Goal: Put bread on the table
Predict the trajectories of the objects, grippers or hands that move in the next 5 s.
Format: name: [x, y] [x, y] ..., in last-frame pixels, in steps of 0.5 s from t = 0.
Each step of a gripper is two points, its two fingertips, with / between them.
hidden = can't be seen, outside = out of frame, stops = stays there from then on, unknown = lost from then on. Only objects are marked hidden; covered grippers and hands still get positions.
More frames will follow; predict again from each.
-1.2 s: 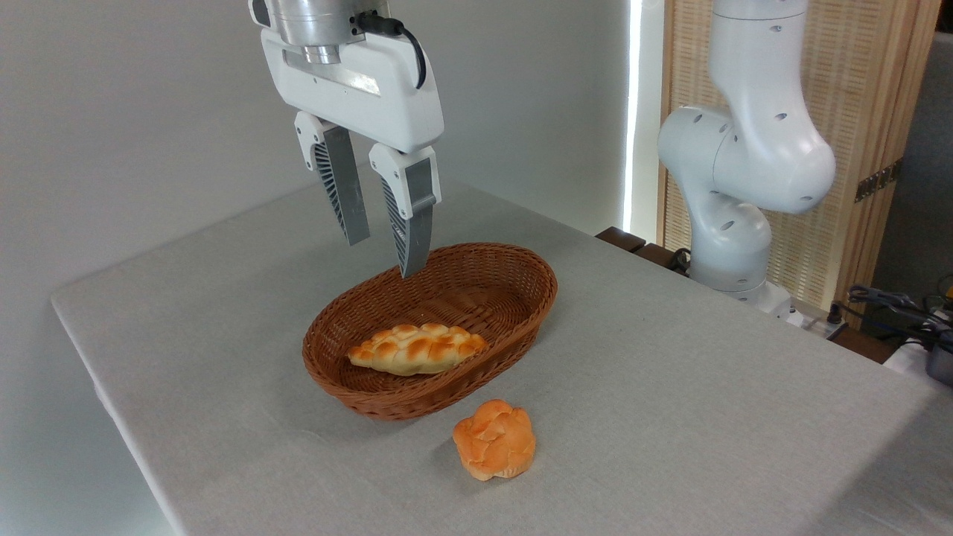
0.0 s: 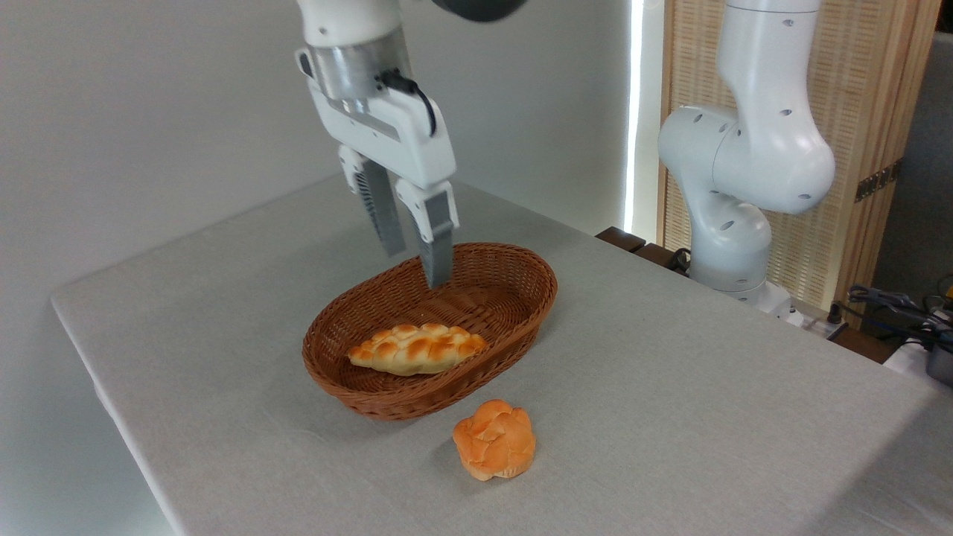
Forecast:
long braided bread: [417, 350] [417, 350] [417, 350] [417, 350] [416, 346] [415, 339] [444, 310] [547, 385] [616, 498] stops
robot gripper: [396, 253]/[439, 286] [427, 313]/[456, 350] [432, 326]/[456, 362] [432, 334]/[452, 369] [431, 333]/[448, 364] [430, 331]/[444, 354] [459, 297]/[481, 320] [560, 363]/[601, 390] [620, 471]/[671, 508] [620, 464]/[681, 507] [577, 410]/[645, 458]

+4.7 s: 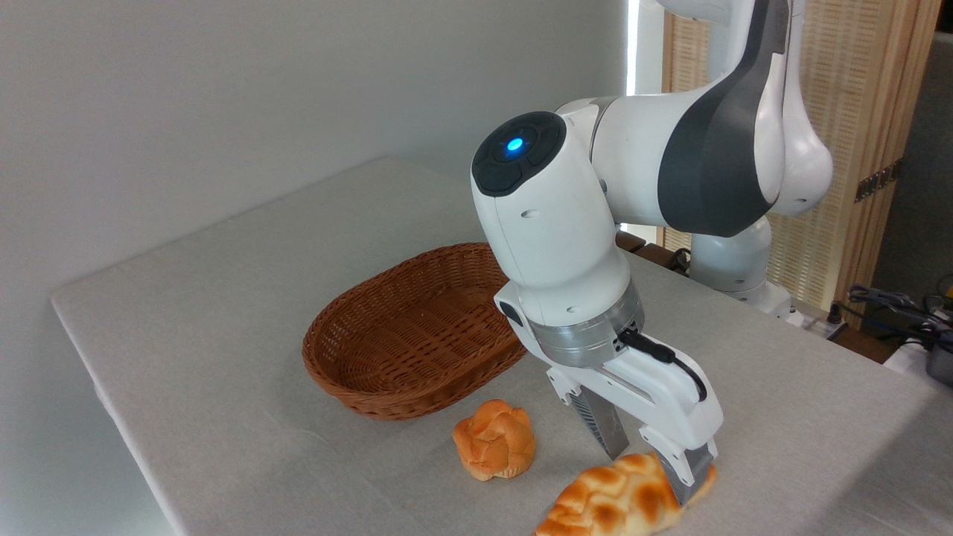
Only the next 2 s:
robot gripper: [618, 456]/[683, 503] [549, 380]/[619, 427] [417, 264]/[482, 305] [369, 227]/[420, 264] [360, 237]/[408, 272]

